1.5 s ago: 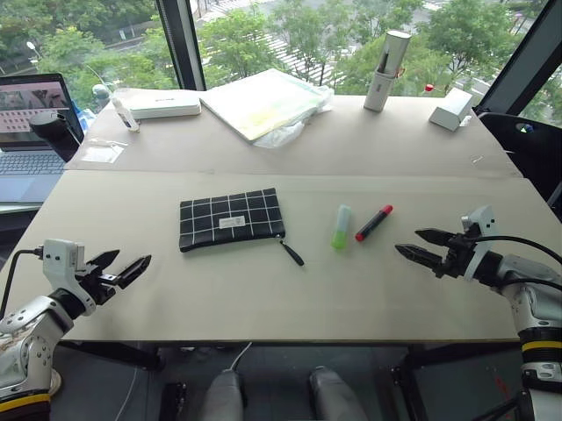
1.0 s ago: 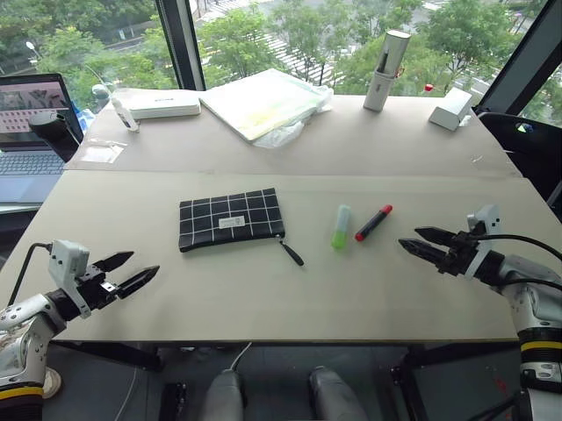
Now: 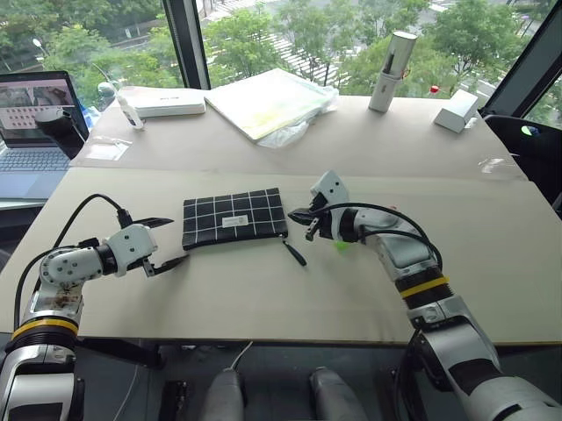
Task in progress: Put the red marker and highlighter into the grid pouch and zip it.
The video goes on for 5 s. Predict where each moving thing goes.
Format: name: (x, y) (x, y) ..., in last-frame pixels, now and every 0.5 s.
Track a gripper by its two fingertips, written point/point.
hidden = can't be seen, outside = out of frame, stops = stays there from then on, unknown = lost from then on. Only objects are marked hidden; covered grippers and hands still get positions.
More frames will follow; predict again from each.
black grid pouch: (231, 219) (230, 219) (230, 219) (229, 218) (229, 218) (230, 217) (225, 210) (220, 203) (234, 199) (239, 198) (240, 198)
left gripper: (174, 220)/(190, 255) (172, 221)/(188, 255) (170, 221)/(187, 255) (169, 221)/(186, 255) (177, 206)/(189, 242) (191, 212)/(200, 240) (192, 219)/(198, 236) (193, 225)/(196, 231) (208, 223)/(211, 227) (214, 223)/(218, 227) (215, 223)/(219, 226)
right gripper: (292, 211)/(287, 215) (287, 215)/(283, 218) (282, 218)/(278, 222) (278, 220)/(275, 225) (278, 219)/(274, 224) (278, 218)/(274, 223) (297, 188)/(287, 199) (316, 158)/(300, 175) (302, 188)/(281, 205) (297, 194)/(275, 208) (285, 199)/(277, 205)

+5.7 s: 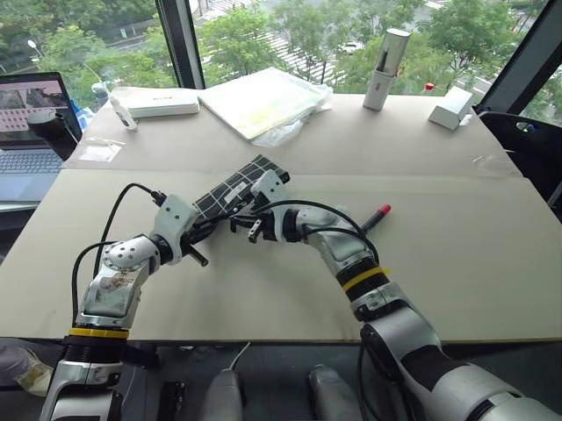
black grid pouch: (240, 192) (245, 194) (251, 199) (255, 199) (257, 199) (257, 201) (255, 202) stops
red and black marker: (374, 223) hidden (374, 223) (374, 223) (374, 223) (366, 220) (359, 216) (361, 217) (369, 220) (378, 223) (386, 227)
left gripper: (215, 220)/(219, 224) (220, 224)/(224, 227) (225, 226)/(229, 230) (231, 226)/(234, 229) (234, 227)/(238, 231) (235, 230)/(238, 233) (234, 231)/(237, 235) stops
right gripper: (234, 217)/(229, 220) (253, 214)/(245, 226) (347, 191)/(331, 205) (403, 196)/(384, 200) (390, 213)/(376, 210) (369, 219)/(359, 217) (357, 218)/(347, 216) (359, 217)/(350, 216) (371, 211)/(363, 210) (385, 199)/(377, 198) (391, 206)/(383, 204)

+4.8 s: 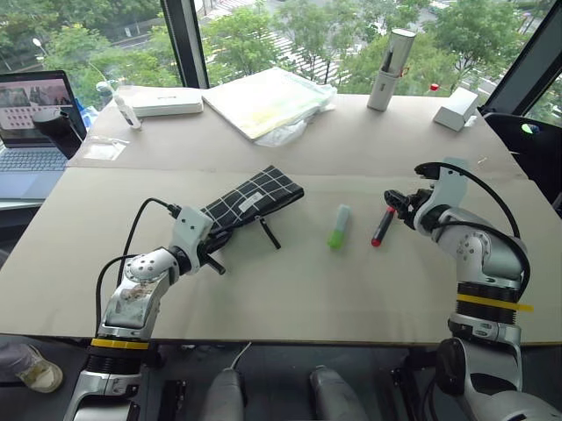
black grid pouch: (252, 199) (251, 199) (250, 200) (251, 200) (256, 199) (261, 198) (265, 203) (266, 204) (267, 202) (266, 205) (266, 210)
red and black marker: (384, 226) (390, 228) (392, 227) (376, 221) (350, 212) (323, 202) (328, 193) (328, 178) (327, 196) hidden hidden
left gripper: (230, 230)/(234, 233) (229, 231)/(233, 234) (228, 231)/(232, 234) (229, 229)/(233, 233) (231, 226)/(234, 230) (233, 224)/(235, 227) (235, 226)/(238, 230) stops
right gripper: (392, 196)/(385, 193) (389, 222)/(381, 220) (393, 235)/(382, 238) (379, 227)/(371, 233) (355, 211)/(350, 219) (331, 196)/(329, 205) (336, 186)/(335, 196) (338, 171)/(335, 182) (336, 188)/(334, 200) (316, 194)/(314, 207) (284, 202)/(281, 216)

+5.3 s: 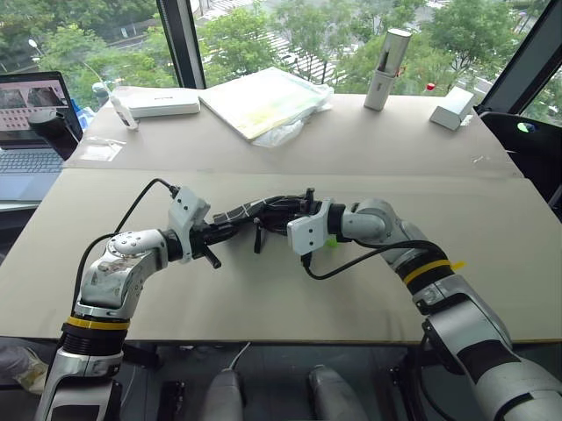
green highlighter: (339, 226) (339, 226) (339, 226) (339, 226) (339, 226) (336, 227) (331, 226) (332, 224) (330, 222) (321, 222) (315, 217)
right gripper: (265, 207)/(261, 222) (317, 203)/(306, 230) (377, 225)/(357, 247) (364, 222)/(341, 231) (346, 219)/(326, 228) (333, 221)/(321, 234) (337, 225)/(329, 231) (342, 220)/(336, 232) (343, 216)/(338, 232) (334, 214)/(330, 230) (328, 210)/(324, 226)

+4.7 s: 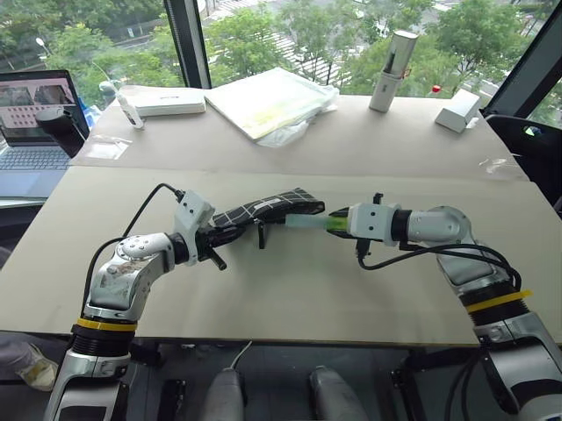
black grid pouch: (269, 209) (267, 210) (265, 212) (263, 205) (269, 208) (272, 209) (273, 210) (273, 209) (276, 211) (283, 216) (295, 225)
green highlighter: (316, 222) (313, 214) (292, 222) hidden hidden hidden hidden hidden hidden hidden hidden
left gripper: (243, 226)/(246, 230) (242, 227)/(245, 231) (241, 228)/(244, 232) (241, 226)/(243, 230) (241, 227)/(244, 231) (247, 226)/(249, 230) (248, 227)/(250, 230) (248, 227)/(250, 231) (249, 230)/(252, 233) (252, 228)/(254, 233) (261, 229)/(263, 236)
right gripper: (329, 214)/(326, 230) (327, 207)/(323, 223) (301, 213)/(299, 228) (267, 209)/(266, 231) (317, 197)/(305, 233) (285, 220)/(264, 242) (268, 226)/(260, 233) (284, 222)/(280, 225) (333, 215)/(329, 218) (367, 233)/(360, 241) (398, 251)/(387, 266)

